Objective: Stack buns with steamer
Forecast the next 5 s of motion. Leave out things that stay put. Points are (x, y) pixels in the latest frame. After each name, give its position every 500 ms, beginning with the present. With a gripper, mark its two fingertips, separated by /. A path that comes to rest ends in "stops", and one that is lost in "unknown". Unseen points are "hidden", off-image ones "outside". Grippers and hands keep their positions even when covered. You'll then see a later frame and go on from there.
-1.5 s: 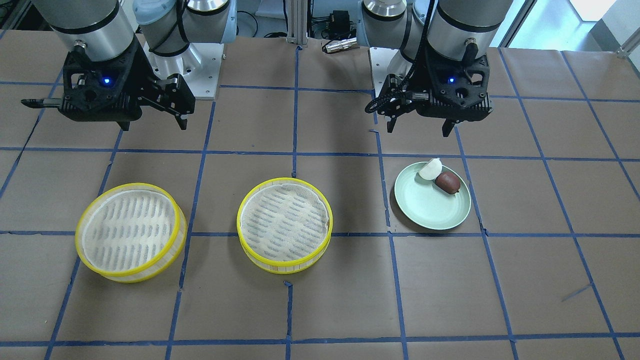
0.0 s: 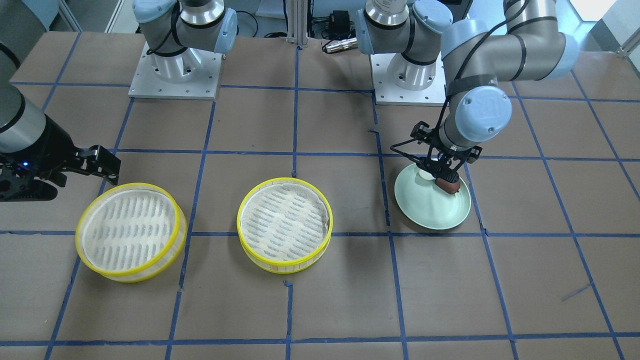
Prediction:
yellow-rimmed steamer tray: (131, 232) (131, 232) (131, 232) (130, 232) (127, 233) (124, 233) (137, 234) (172, 232) (227, 227) (280, 221) (282, 218)
white bun: (430, 170) hidden hidden hidden hidden (310, 188) (300, 201) (294, 209) hidden hidden hidden
robot's left gripper: (453, 155)/(421, 141) (447, 163)/(422, 149) (441, 164)/(424, 154) (432, 164)/(429, 163) (398, 170)/(396, 169) (320, 177)/(319, 177) (312, 179)/(300, 177) (369, 178)/(338, 173) (446, 176)/(410, 170) (461, 174)/(427, 168) (453, 181)/(423, 174)
robot's right gripper: (116, 182)/(68, 183) (100, 213)/(56, 215) (99, 224)/(57, 225) (99, 230)/(67, 231) (90, 232)/(77, 232) (76, 232)/(72, 232) (73, 231)/(69, 231) (133, 224)/(129, 224) (209, 208)/(206, 207) (231, 205)/(228, 204) (234, 204)/(231, 203)

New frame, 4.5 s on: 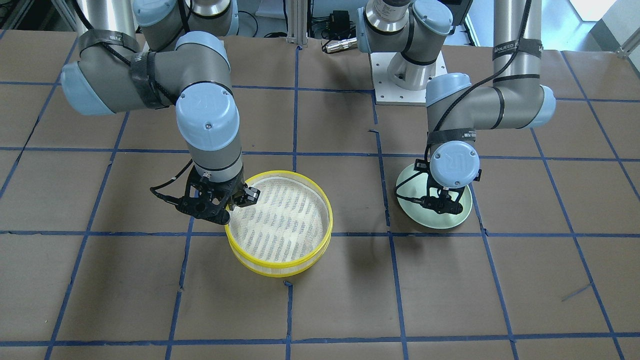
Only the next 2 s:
robot's left gripper: (461, 174)/(427, 168) (453, 181)/(422, 174) (448, 181)/(435, 176) (439, 183)/(435, 182) (393, 183)/(391, 182)
robot's right gripper: (231, 205)/(228, 204) (234, 204)/(231, 203) (238, 201)/(235, 201) (238, 200)/(235, 199) (247, 200)/(225, 194)

